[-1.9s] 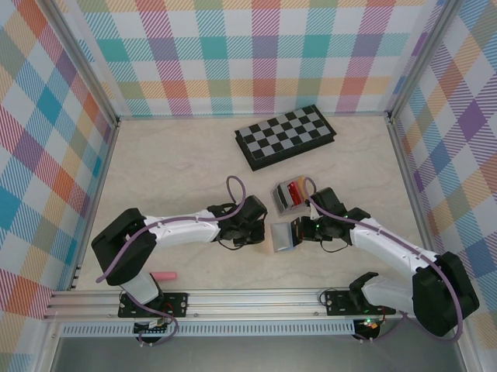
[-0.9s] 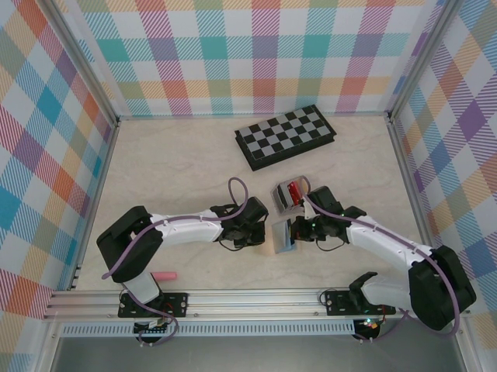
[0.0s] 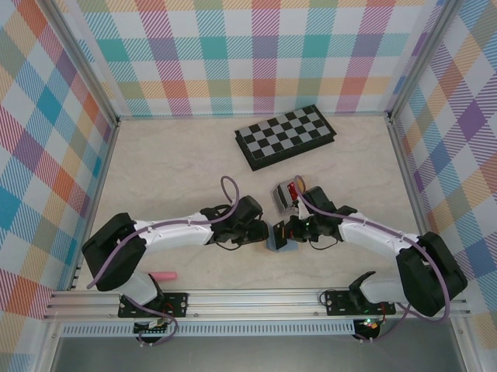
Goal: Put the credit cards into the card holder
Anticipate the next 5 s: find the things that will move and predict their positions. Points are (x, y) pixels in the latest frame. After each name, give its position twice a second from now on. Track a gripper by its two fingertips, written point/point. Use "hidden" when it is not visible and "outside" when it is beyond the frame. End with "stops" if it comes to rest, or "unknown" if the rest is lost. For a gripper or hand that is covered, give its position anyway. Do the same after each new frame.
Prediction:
black credit card: (280, 235) (277, 236) (278, 232) (280, 229) (279, 233) (278, 236) (277, 239) (273, 239) (269, 239) (266, 239) (265, 240)
robot's left gripper: (253, 236)/(264, 234) (244, 237)/(267, 231) (248, 235)/(264, 230) (251, 237)/(251, 237) stops
robot's right gripper: (284, 235)/(284, 235) (281, 237)/(281, 237) (280, 235)/(280, 235) (283, 230)/(283, 230) (282, 237)/(282, 237) (280, 238)/(280, 238) (282, 241)/(282, 241) (276, 241)/(276, 241) (272, 241)/(276, 242) (272, 243)/(274, 243) (281, 239)/(285, 240)

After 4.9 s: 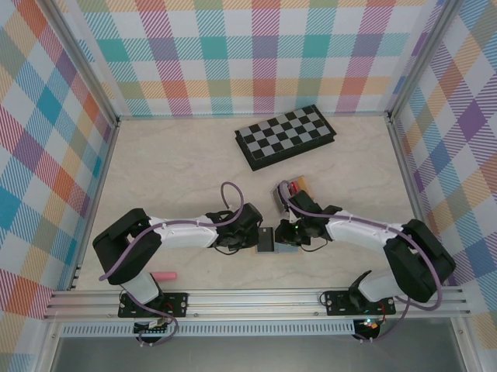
robot's left gripper: (252, 239)/(252, 239) (249, 239)/(250, 239) (240, 231)/(251, 229) (251, 215)/(266, 210) (263, 204)/(277, 198) (270, 205)/(280, 199) stops
robot's right gripper: (277, 240)/(280, 240) (290, 238)/(298, 239) (295, 195)/(304, 194) (294, 190)/(302, 189) (295, 191)/(302, 190) (294, 193)/(301, 191) (296, 194)/(302, 191) (298, 191)/(303, 189) (300, 189)/(301, 188) (299, 187)/(300, 187) (299, 184)/(299, 184)

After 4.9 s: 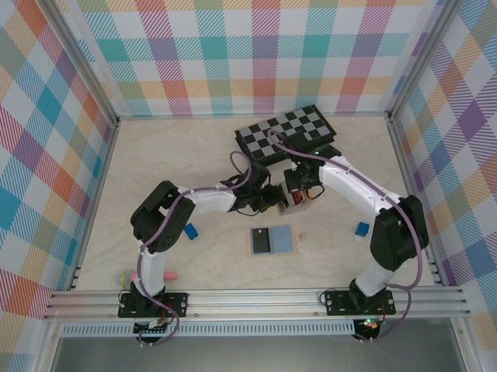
red credit card: (294, 192) (288, 188) (284, 186) (283, 187) (283, 190) (282, 191) (271, 217) (265, 233) (266, 236) (269, 236) (267, 240)
robot's left gripper: (273, 203)/(281, 199) (263, 200)/(277, 190) (276, 192)/(283, 185) (276, 191)/(279, 186) (274, 192)/(278, 188) (276, 189)/(276, 189) (262, 217)/(262, 217) (260, 236)/(260, 236) (262, 236)/(262, 236) (266, 237)/(266, 237) (264, 241)/(264, 241)
robot's right gripper: (298, 184)/(298, 184) (303, 183)/(303, 183) (289, 184)/(289, 184) (290, 186)/(290, 186) (290, 189)/(290, 189) (289, 191)/(289, 191) (288, 219)/(292, 222) (287, 231)/(291, 233) (290, 236)/(293, 237) stops

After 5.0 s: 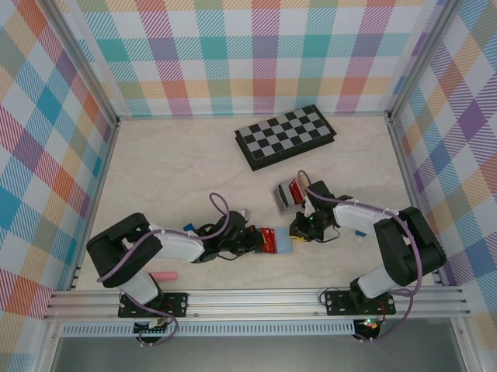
red credit card: (267, 240) (276, 240) (280, 240) (278, 241) stops
robot's left gripper: (264, 241)/(264, 241) (272, 240)/(274, 240) (276, 241)/(284, 239) (265, 243)/(278, 241) (264, 229)/(280, 226) (265, 205)/(278, 197) (271, 206)/(282, 198) stops
robot's right gripper: (290, 236)/(293, 237) (290, 236)/(293, 237) (290, 236)/(293, 237) (294, 228)/(301, 230) (310, 202)/(319, 204) (312, 192)/(323, 193) (311, 192)/(322, 192) (307, 187)/(319, 186) (303, 186)/(316, 184) (304, 186)/(315, 183) (307, 183)/(313, 182)

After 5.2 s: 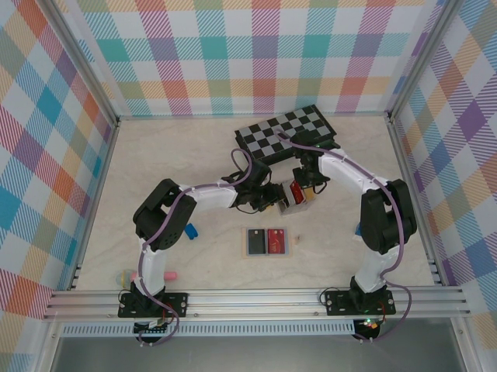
gold credit card with black stripe: (303, 188) (303, 187) (301, 181) (288, 192) (287, 194) (289, 193) (291, 193) (293, 222) (293, 235) (288, 235) (281, 234)
robot's left gripper: (273, 204)/(282, 199) (273, 204)/(282, 198) (265, 205)/(278, 198) (267, 205)/(279, 198) (278, 199)/(281, 196) (281, 191)/(281, 191) (266, 203)/(274, 196) (236, 234)/(251, 228) (236, 240)/(251, 236) (241, 242)/(252, 239) (243, 241)/(252, 238)
robot's right gripper: (307, 183)/(312, 182) (307, 180)/(308, 180) (305, 175)/(305, 175) (292, 190)/(292, 190) (289, 187)/(289, 187) (288, 186)/(290, 189) (295, 191)/(295, 192) (293, 234)/(294, 234) (294, 234)/(295, 234) (289, 233)/(290, 233) (285, 227)/(287, 228)

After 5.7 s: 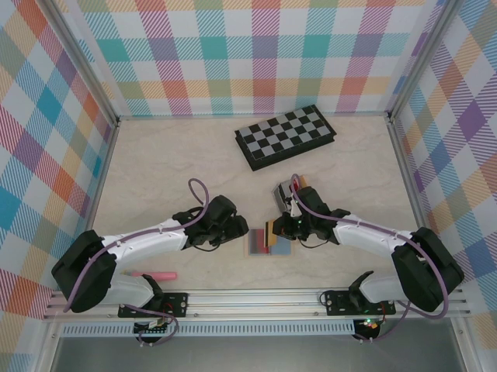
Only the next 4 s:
robot's left gripper: (228, 235)/(244, 228) (236, 240)/(249, 236) (241, 242)/(248, 239) stops
robot's right gripper: (272, 231)/(273, 231) (274, 234)/(275, 234) (272, 236)/(272, 237) (271, 238)/(271, 239) (273, 236)/(274, 237) (272, 239)/(272, 239) (267, 239)/(268, 239) (269, 240)/(270, 240) (272, 242)/(273, 242)

